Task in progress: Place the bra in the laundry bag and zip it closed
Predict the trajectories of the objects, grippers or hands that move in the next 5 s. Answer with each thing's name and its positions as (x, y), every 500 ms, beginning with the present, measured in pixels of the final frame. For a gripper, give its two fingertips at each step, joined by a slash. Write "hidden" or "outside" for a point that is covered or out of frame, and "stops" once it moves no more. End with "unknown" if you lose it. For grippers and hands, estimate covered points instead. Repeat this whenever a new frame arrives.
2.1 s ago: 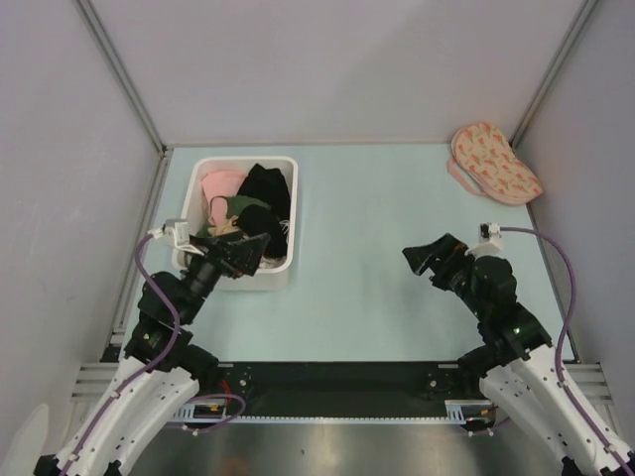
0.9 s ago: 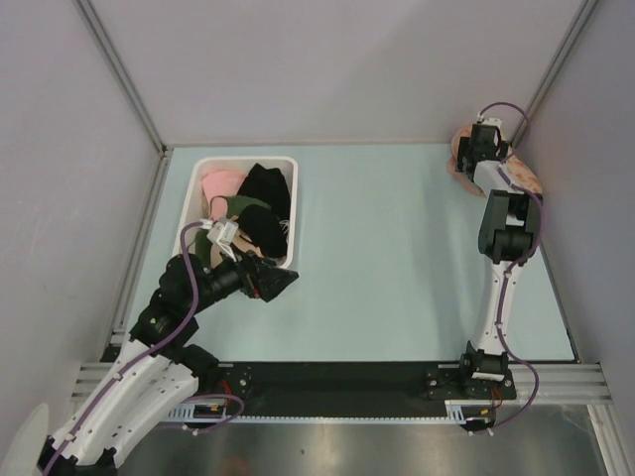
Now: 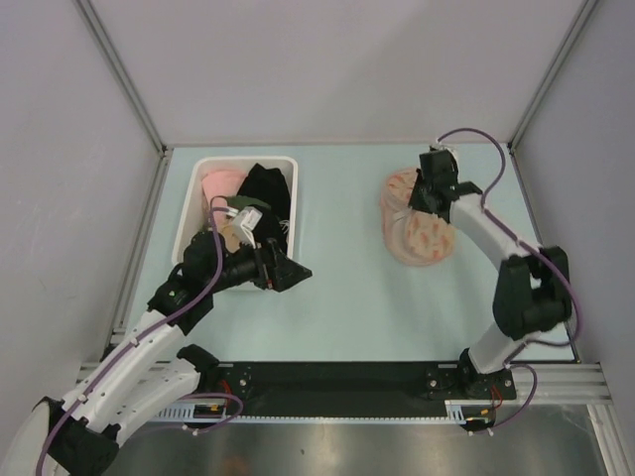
pink patterned laundry bag: (418, 217) (408, 234) (416, 246) (417, 252) (416, 252) (426, 252) (451, 253) stops
black bra: (260, 228) (260, 228) (260, 228) (260, 228) (260, 228) (260, 228) (259, 227) (259, 206) (254, 176) (211, 138) (225, 140)
white bra: (274, 253) (274, 253) (274, 253) (274, 253) (274, 253) (274, 253) (274, 252) (273, 245) (270, 239) (265, 242) (264, 246)
robot's left gripper: (290, 266)/(311, 272) (335, 277)/(354, 280) (372, 266)/(394, 269) (363, 286)/(386, 286) (329, 257)/(355, 260) (236, 203)/(262, 193) (243, 224)/(257, 219) (246, 188)/(246, 188) (270, 163)/(270, 163) (200, 120)/(200, 120) (173, 61)/(173, 61)
robot's right gripper: (416, 204)/(416, 204) (442, 241)/(442, 241) (446, 242)/(475, 262) (434, 249)/(464, 267) (392, 255)/(417, 260) (367, 257)/(390, 259) (407, 264)/(432, 271) (388, 239)/(421, 243) (363, 238)/(390, 227) (336, 223)/(361, 211) (295, 203)/(321, 190)

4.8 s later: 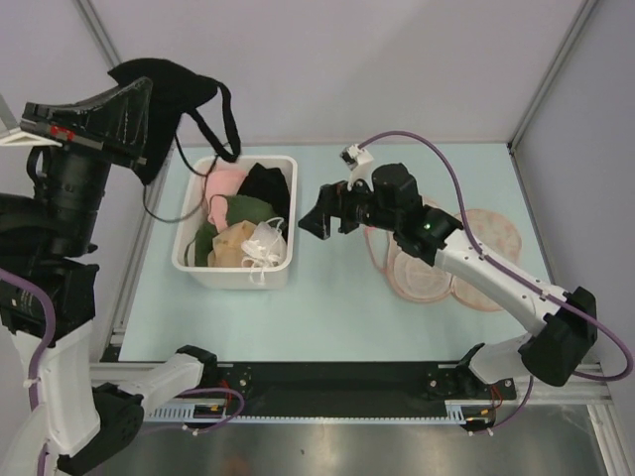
pink patterned laundry bag: (451, 254) (451, 254) (451, 254) (451, 254) (451, 254) (451, 254) (451, 256) (432, 270) (417, 281) stops
black bra: (174, 109) (278, 171) (340, 226) (366, 238) (441, 252) (471, 264) (479, 257) (458, 266) (411, 269) (401, 267) (395, 266)
robot's left gripper: (150, 73)/(150, 73) (254, 110)/(254, 110) (335, 198)/(335, 198) (360, 213)/(360, 213) (359, 209)/(384, 209) (375, 255)/(402, 260) (380, 283)/(402, 285) (368, 290)/(368, 290) (326, 296)/(345, 300) (332, 269)/(353, 281) (349, 270)/(370, 285)
robot's right gripper: (301, 222)/(326, 210) (317, 206)/(345, 188) (360, 243)/(392, 211) (377, 235)/(388, 228) (464, 238)/(464, 238) (511, 254)/(511, 254) (507, 251)/(507, 251) (484, 255)/(484, 255) (440, 249)/(440, 249) (416, 251)/(416, 251) (410, 253)/(410, 253)

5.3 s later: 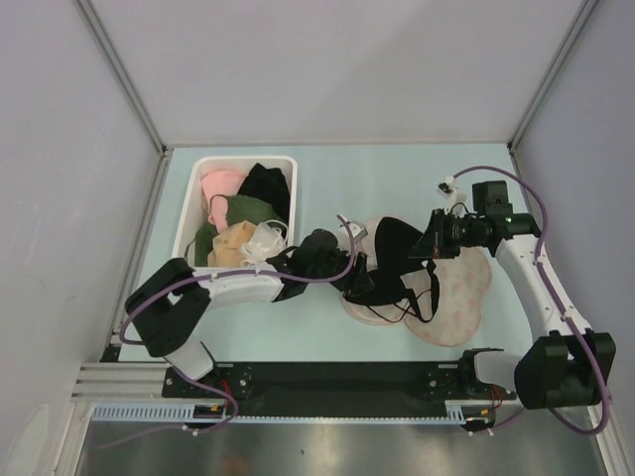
robot's left gripper: (361, 277)/(373, 285) (372, 286)/(373, 286) (359, 282)/(362, 283) (348, 266)/(370, 274) (328, 294)/(345, 299) (338, 299)/(348, 301) (346, 298)/(355, 300) (359, 294)/(364, 295) (365, 293)/(365, 293) stops
robot's right gripper: (410, 254)/(410, 254) (411, 247)/(411, 247) (400, 241)/(409, 244) (426, 231)/(458, 241) (394, 265)/(421, 270) (380, 290)/(397, 292) (382, 292)/(397, 294) (379, 295)/(394, 297) (408, 288)/(422, 295) (405, 292)/(412, 295) (419, 290)/(419, 290)

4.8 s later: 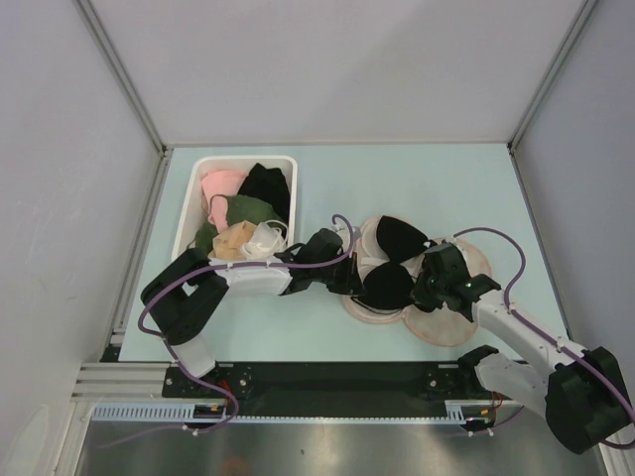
pink patterned laundry bag: (416, 281) (416, 281) (416, 281) (416, 281) (416, 280) (414, 278) (414, 276) (412, 277) (402, 272) (395, 269) (391, 265)
robot's left gripper: (365, 292)/(365, 292) (359, 294)/(359, 294) (348, 286)/(365, 290) (348, 266)/(368, 273) (343, 270)/(362, 276) (369, 271)/(388, 288) (398, 267)/(418, 288) (401, 263)/(421, 286) (417, 276)/(437, 297) (432, 278)/(450, 297) (409, 268)/(409, 268)
robot's right gripper: (411, 294)/(411, 294) (430, 291)/(430, 291) (424, 289)/(445, 301) (480, 279)/(499, 309) (483, 300)/(494, 319) (475, 294)/(475, 294) (475, 272)/(475, 272) (467, 284)/(467, 284) (444, 255)/(444, 255) (438, 252)/(438, 252) (433, 244)/(439, 253)

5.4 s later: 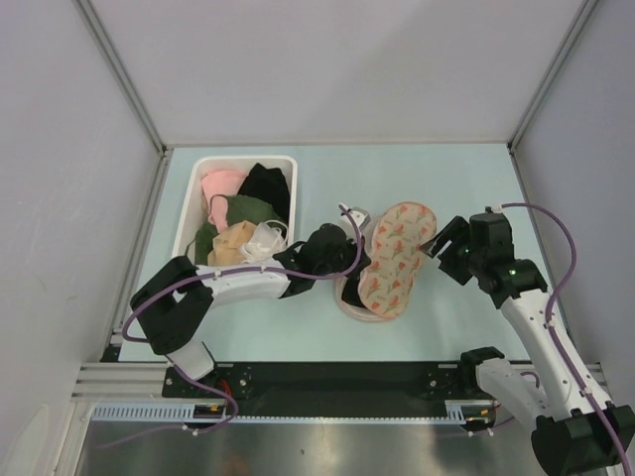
pink patterned laundry bag: (387, 262) (379, 262) (374, 263) (372, 263) (371, 261) (373, 259) (376, 255) (375, 251) (380, 252) (385, 253) (389, 253)
black bra: (381, 264) (373, 263) (369, 262) (368, 262) hidden hidden hidden hidden hidden hidden hidden
white bra: (264, 246) (264, 246) (264, 246) (260, 245) (252, 244) stops
robot's left gripper: (370, 261)/(370, 261) (348, 257)/(348, 257) (336, 257)/(337, 257) (321, 258)/(340, 264) (325, 270)/(330, 271) (335, 273)/(335, 273) (322, 263)/(345, 274) (344, 303)/(356, 315) (353, 290)/(367, 299) (358, 287)/(359, 287) (353, 288)/(353, 288)
robot's right gripper: (422, 248)/(440, 265) (393, 277)/(415, 295) (379, 273)/(397, 289) (371, 269)/(388, 285) (370, 277)/(387, 293) (364, 280)/(376, 292) (370, 281)/(371, 282) (368, 272)/(369, 274) (364, 280)/(365, 282) (368, 278)/(369, 280) (376, 273)/(377, 275)

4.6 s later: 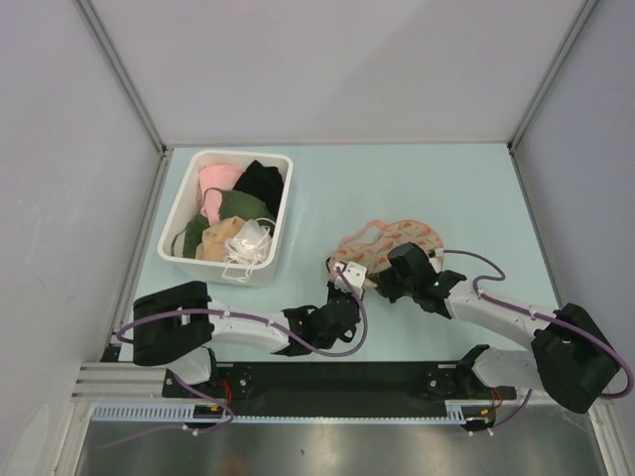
pink patterned laundry bag: (386, 253) (390, 253) (395, 255) (400, 258) (399, 256) (390, 245) (385, 236) (385, 234) (386, 233) (389, 230) (385, 236)
robot's left gripper: (358, 286)/(358, 286) (345, 289)/(345, 289) (363, 306)/(363, 306) (386, 311)/(386, 311) (386, 312)/(386, 312) (342, 295)/(342, 295) (351, 302)/(358, 308) (357, 287)/(372, 296) (364, 277)/(373, 282) (372, 275)/(372, 275) (376, 287)/(376, 287)
robot's right gripper: (369, 278)/(370, 280) (381, 272)/(382, 274) (390, 278)/(397, 283) (392, 280)/(406, 301) (397, 298)/(398, 299) (401, 290)/(402, 290) (390, 263)/(406, 280) (395, 275)/(409, 298) (386, 277)/(399, 298) (385, 276)/(396, 297) (388, 276)/(394, 292)

